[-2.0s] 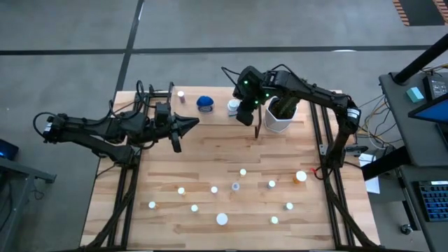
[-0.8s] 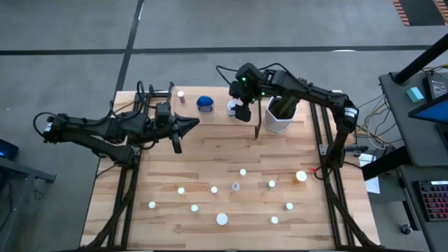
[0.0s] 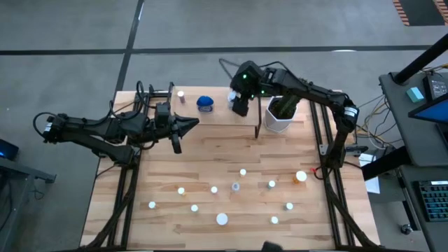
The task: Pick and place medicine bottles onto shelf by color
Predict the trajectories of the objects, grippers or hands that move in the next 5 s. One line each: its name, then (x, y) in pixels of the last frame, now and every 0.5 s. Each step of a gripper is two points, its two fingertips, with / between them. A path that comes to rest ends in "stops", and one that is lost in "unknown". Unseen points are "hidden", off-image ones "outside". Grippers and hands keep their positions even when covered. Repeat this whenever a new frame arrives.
white bottle with blue label: (234, 100) (238, 93) stops
robot's left gripper: (199, 120)/(199, 120) (197, 119)/(198, 119) (197, 119)/(197, 119) (196, 157)/(196, 157) (178, 189)/(178, 189) (175, 186)/(180, 190) (178, 188)/(183, 193) (179, 189)/(183, 193) (179, 189)/(182, 193) (178, 144)/(181, 147) (177, 104)/(180, 107)
robot's right gripper: (232, 97)/(235, 91) (238, 89)/(242, 83) (237, 90)/(242, 81) (231, 100)/(235, 91) (228, 129)/(232, 118) stops

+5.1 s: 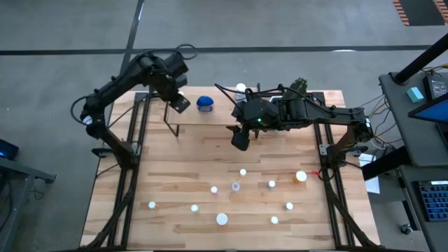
robot's left gripper: (176, 104)/(179, 106) (171, 110)/(174, 113) (170, 112)/(173, 115) (169, 109)/(175, 114) (174, 102)/(180, 106) (195, 125)/(196, 134) (204, 175)/(202, 186) (198, 210)/(191, 223) (188, 203)/(180, 217) (184, 199)/(176, 213) (184, 199)/(176, 214)
robot's right gripper: (227, 127)/(231, 116) (227, 127)/(231, 116) (227, 128)/(231, 117) (227, 129)/(232, 118) (225, 132)/(228, 121) (213, 126)/(216, 114) (216, 162)/(218, 150) (223, 183)/(226, 172) (218, 193)/(220, 179) (212, 197)/(214, 186) (211, 193)/(212, 188)

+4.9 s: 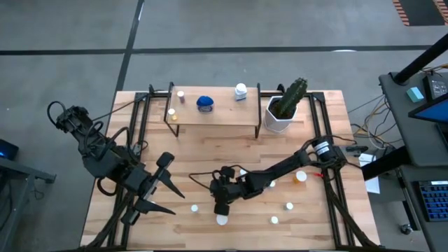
small pink bottle with white cap: hidden (216, 153) hidden hidden hidden hidden hidden (224, 110) stops
robot's left gripper: (184, 199)/(176, 214) (184, 200)/(176, 214) (185, 196)/(178, 210) (183, 190)/(176, 205) (183, 190)/(175, 204) (182, 188)/(175, 203) (186, 197)/(180, 210) (180, 217)/(179, 227) (165, 213)/(169, 220) (180, 207)/(184, 213) (189, 200)/(194, 209)
robot's right gripper: (211, 194)/(212, 187) (210, 187)/(212, 182) (226, 104)/(230, 102) (222, 103)/(226, 101) (222, 106)/(226, 103) (219, 109)/(226, 105) (215, 106)/(223, 100) (210, 119)/(217, 110) (216, 135)/(222, 125) (218, 137)/(225, 128) (218, 138)/(225, 128)

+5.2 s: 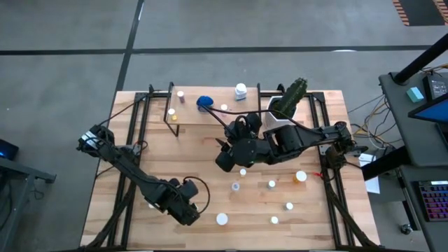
small pale bottle with white cap: hidden hidden hidden hidden hidden hidden hidden (201, 178) (196, 173) (194, 170) (193, 170)
robot's left gripper: (188, 199)/(194, 207) (189, 199)/(196, 207) (185, 200)/(188, 210) (172, 192)/(168, 202) (176, 194)/(171, 205) (173, 193)/(170, 200) (178, 196)/(177, 199) (201, 180)/(201, 184) (199, 175)/(199, 179) (198, 169)/(198, 173) (198, 169)/(198, 174)
robot's right gripper: (218, 139)/(225, 129) (218, 140)/(225, 131) (218, 140)/(225, 131) (219, 141)/(225, 132) (219, 141)/(225, 132) (219, 141)/(225, 132) (218, 140)/(224, 130) (204, 147)/(209, 134) (196, 162)/(201, 147) (190, 177)/(194, 161) (190, 173)/(193, 162)

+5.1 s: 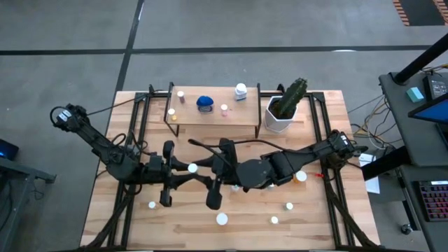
small pale bottle with white cap: (193, 169) (193, 169) (194, 169) (209, 137) (217, 111) (233, 108) (238, 111) (235, 113) stops
robot's left gripper: (198, 169)/(198, 174) (198, 169)/(198, 174) (198, 166)/(198, 179) (184, 148)/(184, 162) (175, 134)/(178, 147) (173, 128)/(178, 140) (172, 125)/(178, 136) (171, 124)/(178, 135) (171, 124)/(178, 135) (171, 124)/(178, 135) (175, 129)/(181, 140)
robot's right gripper: (190, 172)/(193, 163) (191, 171)/(193, 166) (192, 170)/(194, 165) (208, 137)/(211, 134) (217, 108)/(220, 105) (229, 114)/(231, 112) (237, 111)/(240, 109) (233, 113)/(235, 111) (231, 116)/(236, 112) (231, 112)/(237, 107) (230, 106)/(237, 100)

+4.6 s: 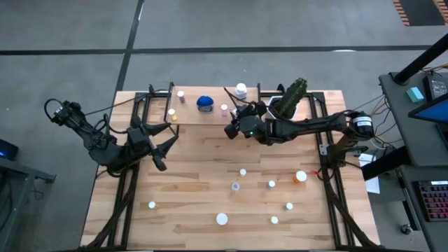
robot's left gripper: (171, 124)/(178, 135) (181, 138)/(186, 149) (170, 212)/(176, 216) (149, 195)/(154, 200) (149, 205)/(155, 210) (144, 201)/(154, 208) (147, 200)/(153, 204) (151, 209)/(155, 211) (170, 198)/(173, 202) (186, 165)/(188, 170) (187, 130)/(190, 134)
robot's right gripper: (231, 111)/(237, 106) (227, 111)/(232, 104) (238, 167)/(240, 162) (241, 174)/(243, 169) (241, 172)/(243, 167) (241, 171)/(243, 166) (240, 169)/(242, 163) (240, 169)/(242, 163) (237, 161)/(238, 155) stops

